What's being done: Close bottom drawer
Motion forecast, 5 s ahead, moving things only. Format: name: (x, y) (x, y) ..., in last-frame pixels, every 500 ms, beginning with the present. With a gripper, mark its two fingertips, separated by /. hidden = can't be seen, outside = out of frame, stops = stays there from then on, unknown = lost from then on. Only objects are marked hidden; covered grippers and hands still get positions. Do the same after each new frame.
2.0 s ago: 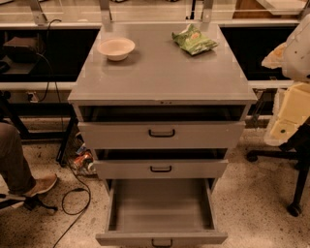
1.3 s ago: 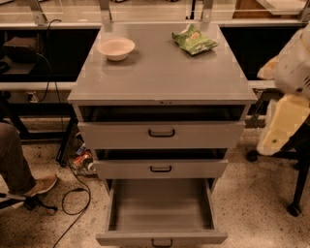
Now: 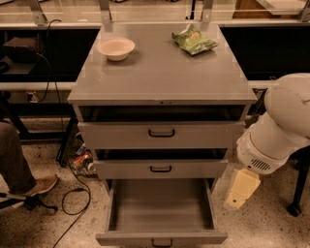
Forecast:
robot gripper with yellow fingers: (232, 207)/(227, 204) (230, 214)/(225, 210) (223, 228)/(219, 223) (216, 242)/(213, 237) (217, 244)/(214, 239) (219, 244)/(215, 240) (217, 246)/(214, 241) (213, 246)/(210, 246) (209, 246)/(206, 246) (203, 246)/(200, 246) (202, 246)/(199, 246)

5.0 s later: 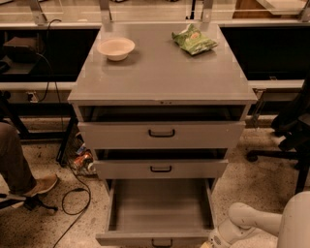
gray drawer with black handle: (161, 212) (161, 212) (161, 210) (161, 207) (161, 205) (161, 203) (161, 199) (160, 198) (160, 195) (160, 194) (160, 192)
robot gripper with yellow fingers: (202, 246)/(199, 246) (198, 246)/(196, 246) (194, 246)/(192, 245) (191, 246)/(189, 242) (188, 244)/(186, 239) (187, 243)/(186, 238) (185, 238)/(183, 233) (181, 231)/(178, 226) (180, 228)/(178, 223) (179, 225)/(178, 220) (180, 219)/(178, 215)

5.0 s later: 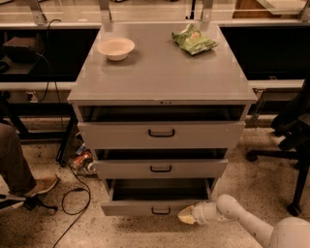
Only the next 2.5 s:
gray drawer with black handle: (160, 192) (160, 190) (160, 187) (160, 183) stops
robot gripper with yellow fingers: (180, 219)/(178, 215) (179, 214)/(178, 210) (178, 208)/(177, 203) (176, 201)/(175, 197) (176, 199)/(175, 195) (183, 207)/(182, 203)

